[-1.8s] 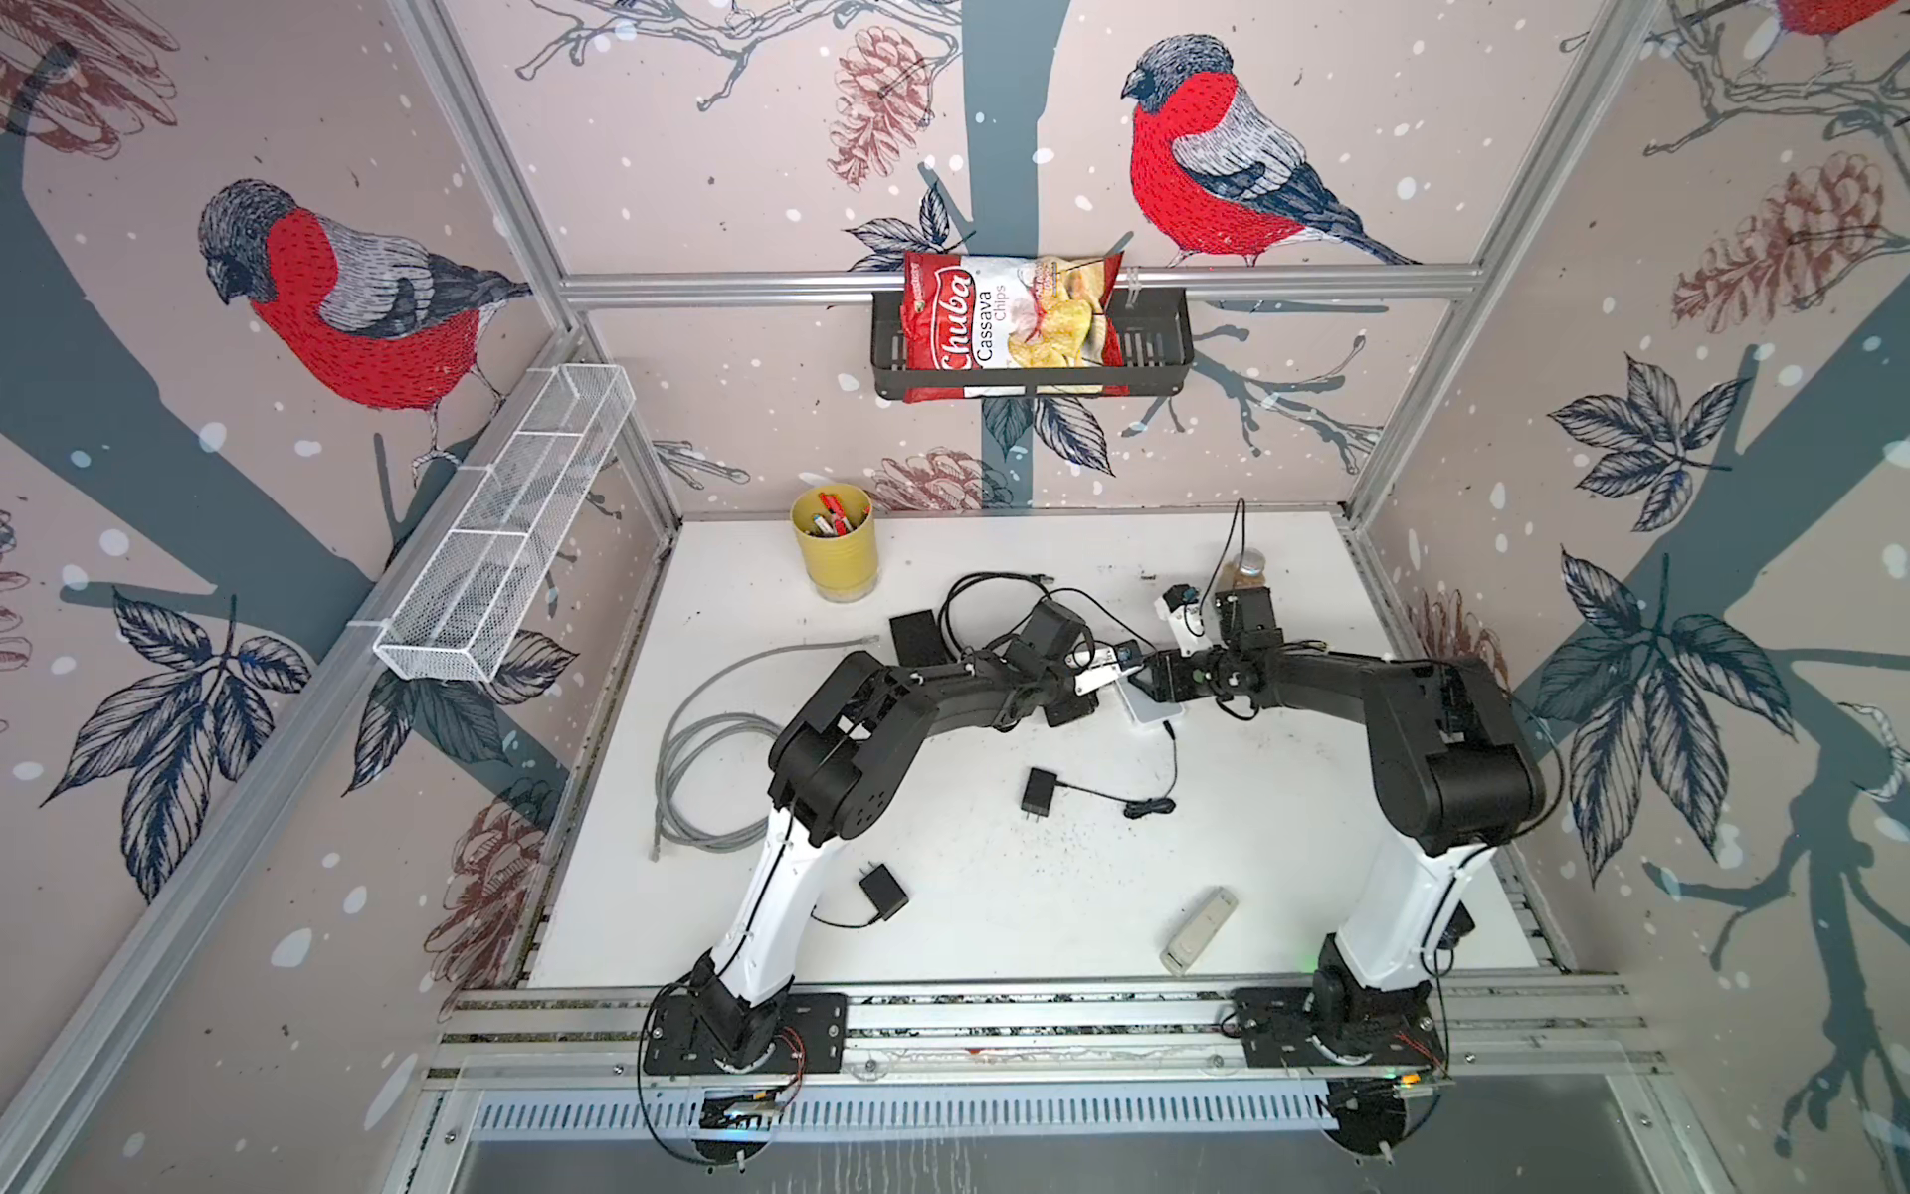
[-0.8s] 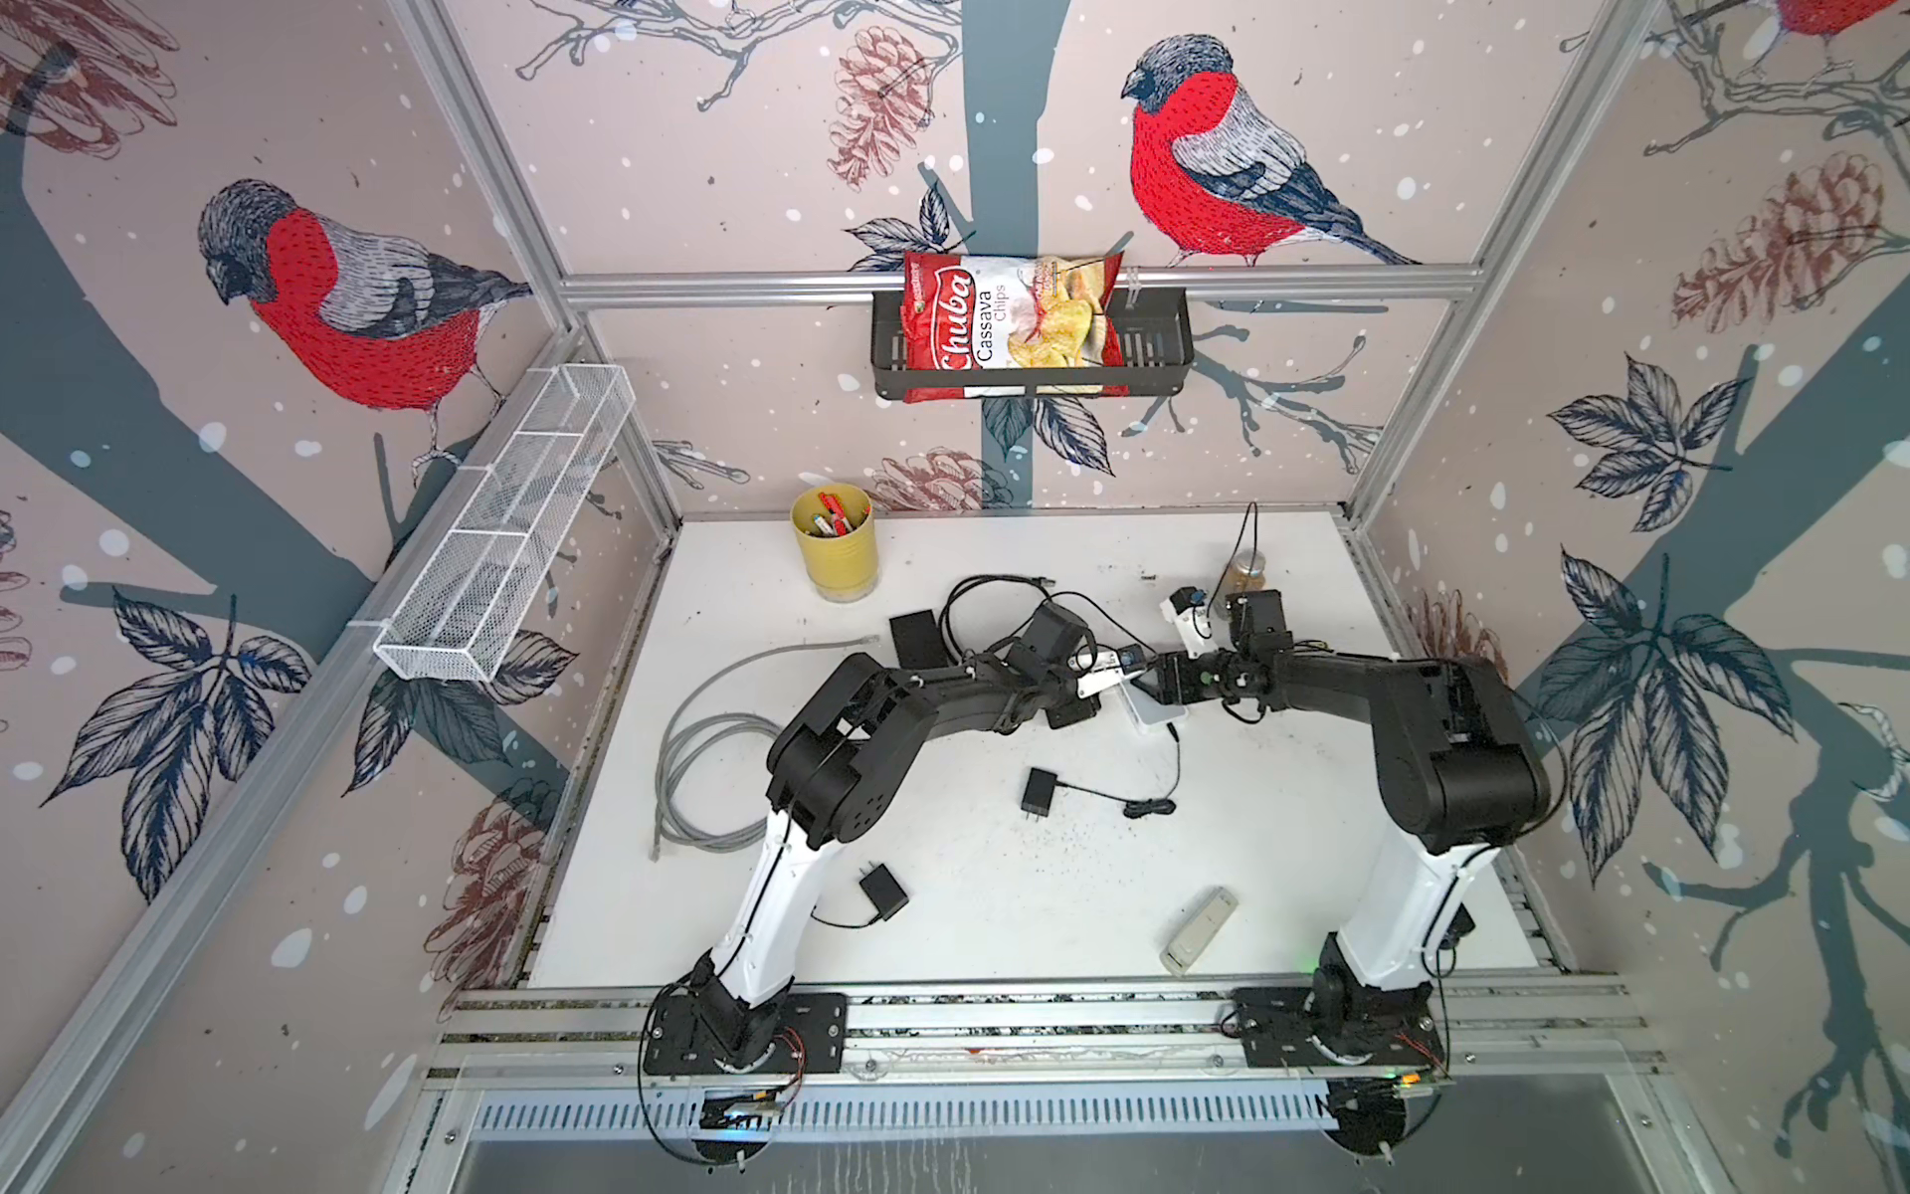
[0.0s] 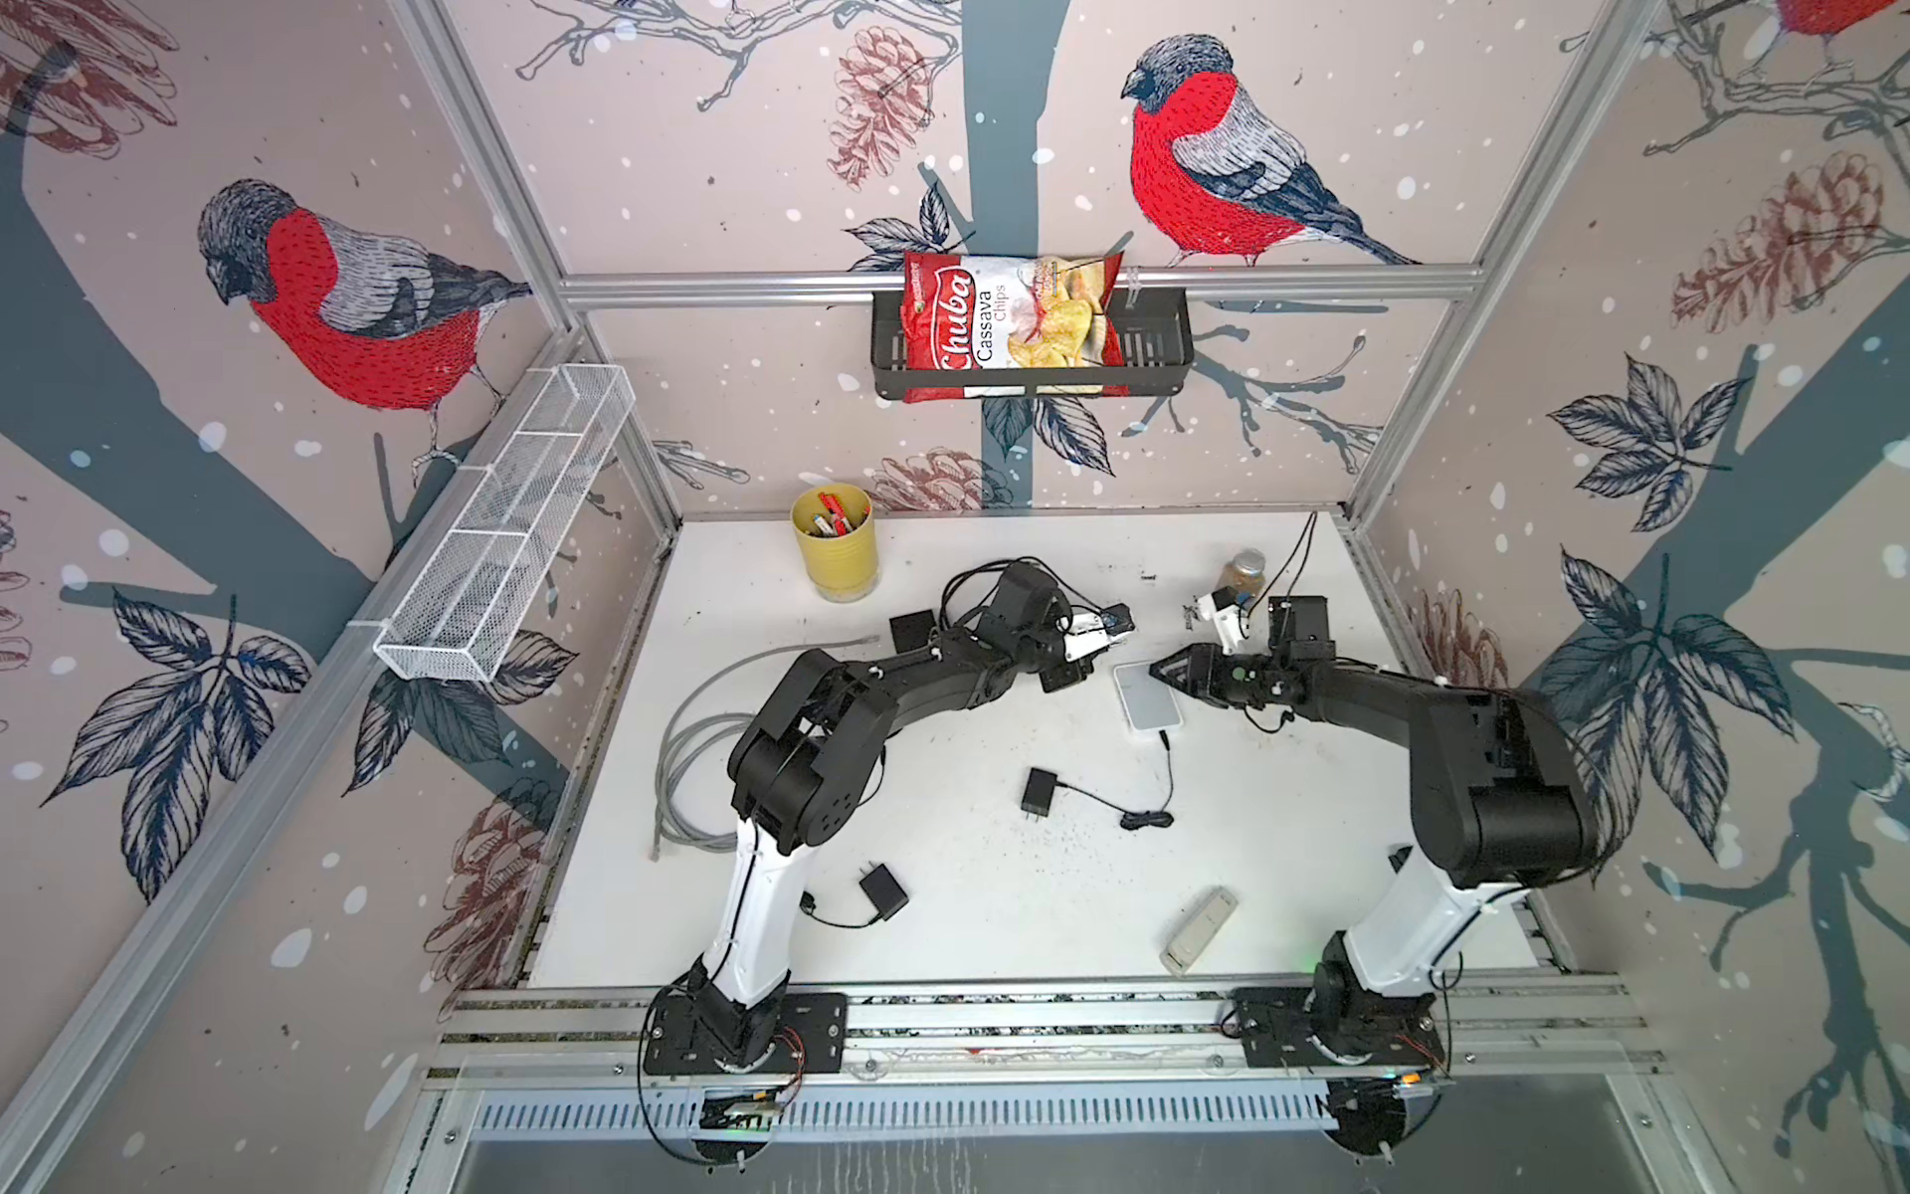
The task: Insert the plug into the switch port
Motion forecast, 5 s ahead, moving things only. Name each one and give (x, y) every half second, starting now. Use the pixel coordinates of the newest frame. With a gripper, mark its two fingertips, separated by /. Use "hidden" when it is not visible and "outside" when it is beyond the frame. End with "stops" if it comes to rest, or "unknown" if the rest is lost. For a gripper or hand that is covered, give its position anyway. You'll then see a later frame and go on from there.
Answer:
robot's left gripper: (1101, 640)/(1103, 648) (1110, 648)/(1112, 656) (1114, 652)/(1116, 659) (1109, 650)/(1113, 665) (1092, 643)/(1102, 673) (1110, 648)/(1116, 666) (1115, 658)/(1116, 663) (1106, 652)/(1108, 658) (1088, 685)/(1089, 691) stops
robot's right gripper: (1150, 670)/(1165, 676) (1131, 645)/(1139, 654) (1123, 645)/(1127, 650) (1126, 651)/(1128, 654) (1126, 650)/(1128, 652) (1125, 652)/(1127, 654) (1125, 649)/(1127, 652) (1142, 640)/(1150, 650) (1158, 652)/(1176, 664) (1148, 658)/(1168, 669) (1143, 670)/(1164, 680)

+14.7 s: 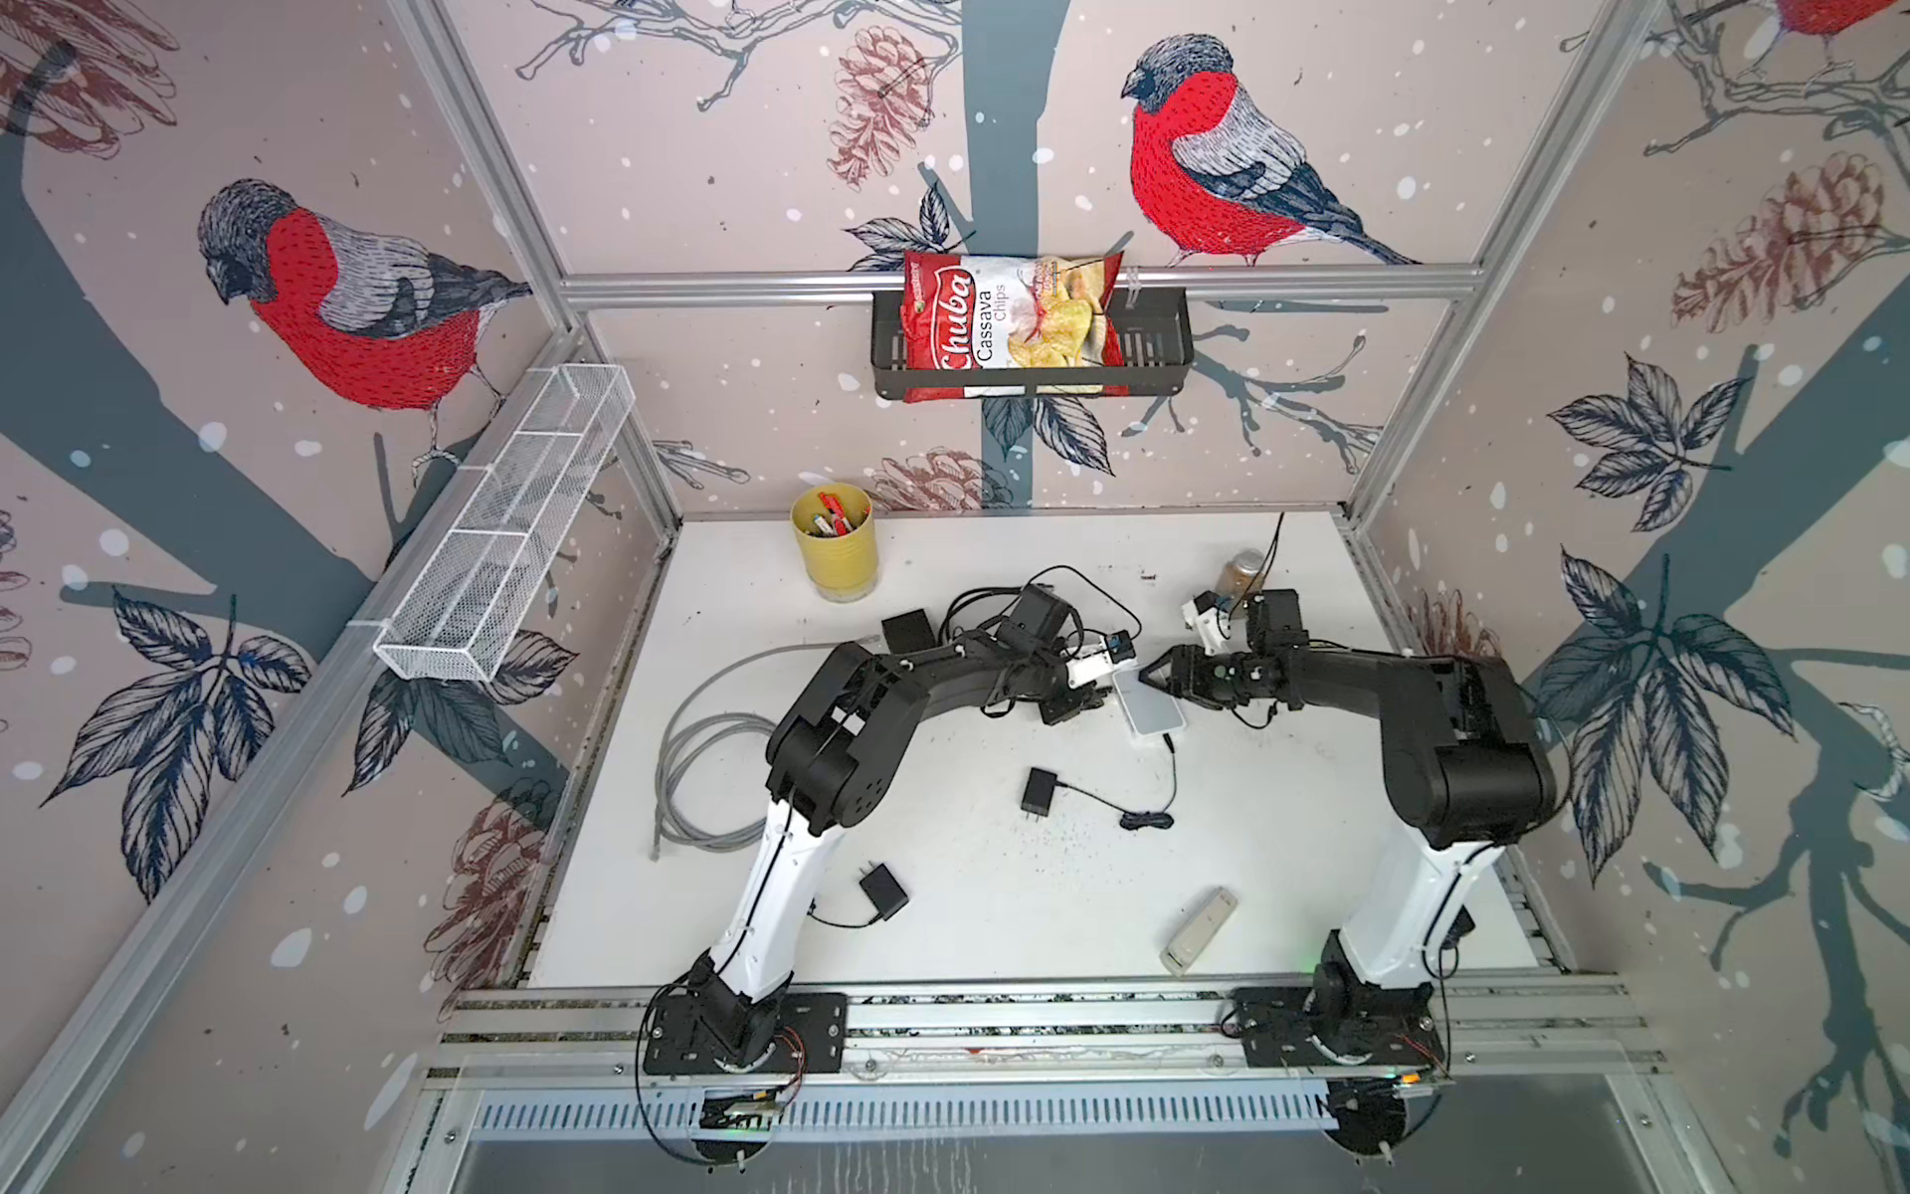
robot's left gripper: (1093, 685)/(1099, 703) (1095, 692)/(1097, 698) (1097, 689)/(1099, 695) (1094, 686)/(1096, 693) (1098, 680)/(1101, 686) (1098, 664)/(1106, 684) (1079, 619)/(1096, 649) (914, 651)/(944, 661) (883, 707)/(914, 715) (897, 721)/(922, 727) (906, 709)/(914, 711)

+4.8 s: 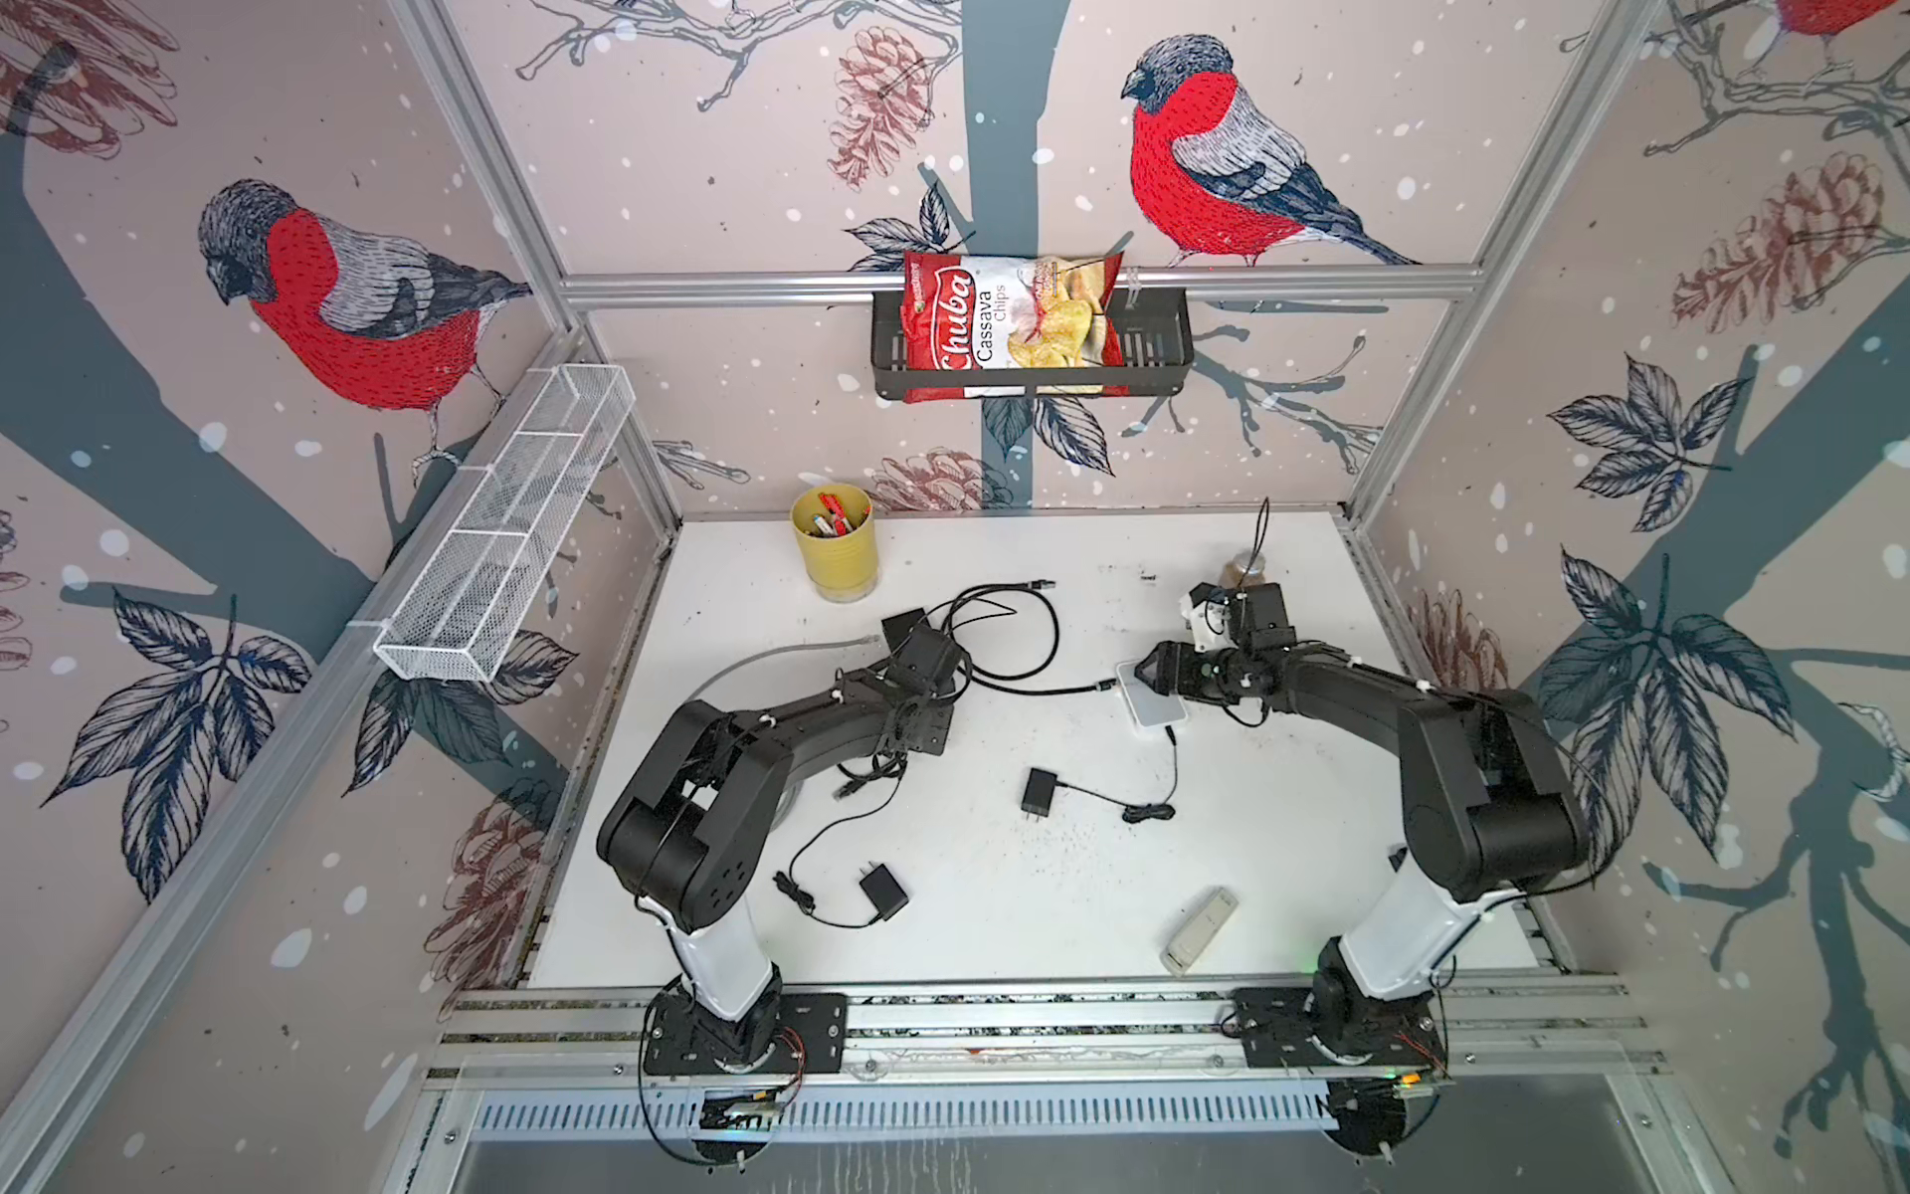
robot's left gripper: (907, 720)/(915, 722) (942, 672)/(950, 675) (1044, 696)/(1049, 702) (1060, 702)/(1064, 708) (1068, 702)/(1072, 708) (1069, 712)/(1072, 718) (1070, 714)/(1073, 719) (1070, 714)/(1072, 719) (1047, 699)/(1060, 722) (1059, 699)/(1072, 727) (1067, 702)/(1076, 726)
robot's right gripper: (1137, 671)/(1173, 679) (1132, 661)/(1161, 668) (1093, 659)/(1104, 665) (1077, 670)/(1087, 676) (1081, 693)/(1088, 698) (1088, 686)/(1096, 692) (1088, 696)/(1093, 701) stops

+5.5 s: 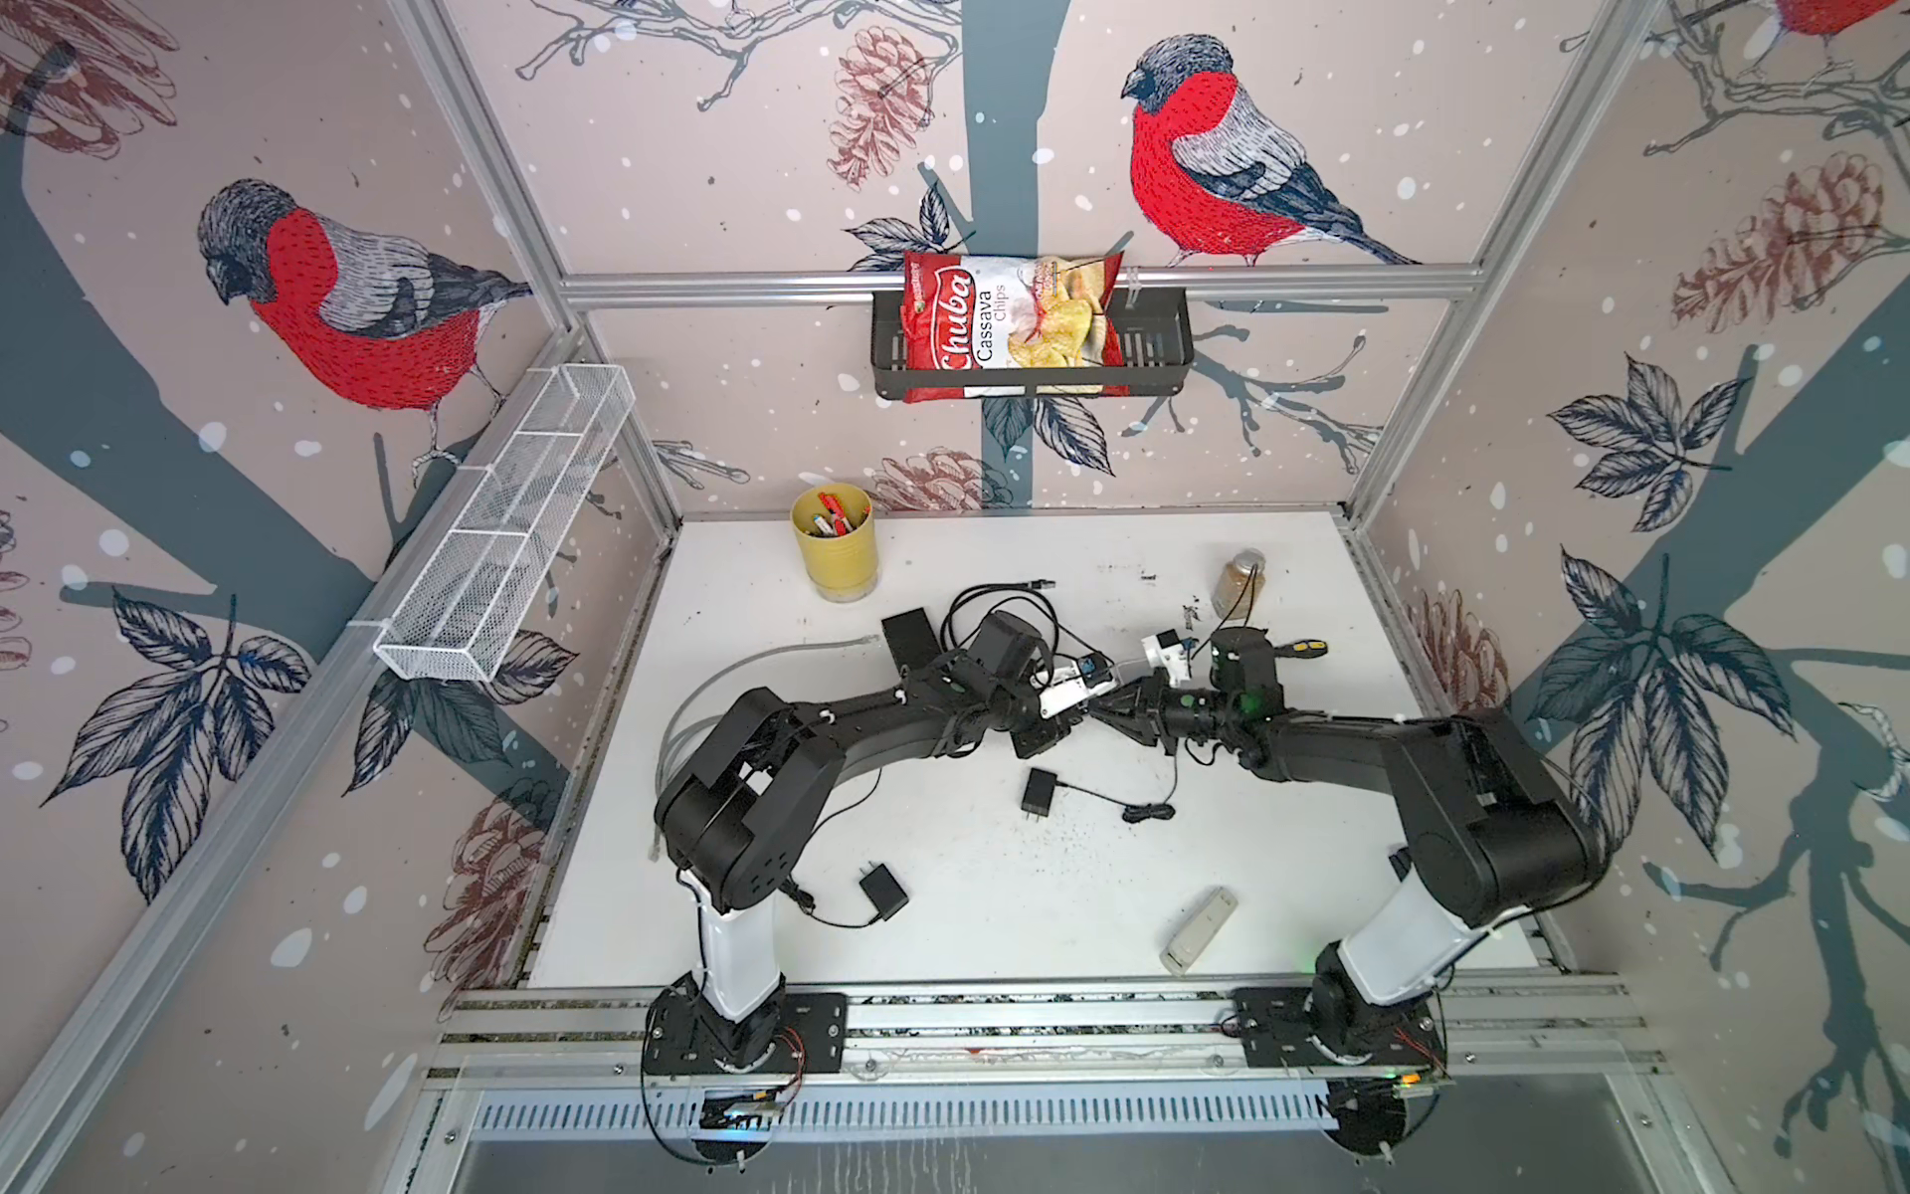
robot's right gripper: (1090, 705)/(1092, 710) (1094, 696)/(1100, 707) (1089, 705)/(1093, 711) (1090, 706)/(1092, 710) (1090, 706)/(1092, 710) (1090, 706)/(1092, 710) (1151, 664)/(1167, 677) (1154, 687)/(1185, 702) (1149, 683)/(1182, 697) stops

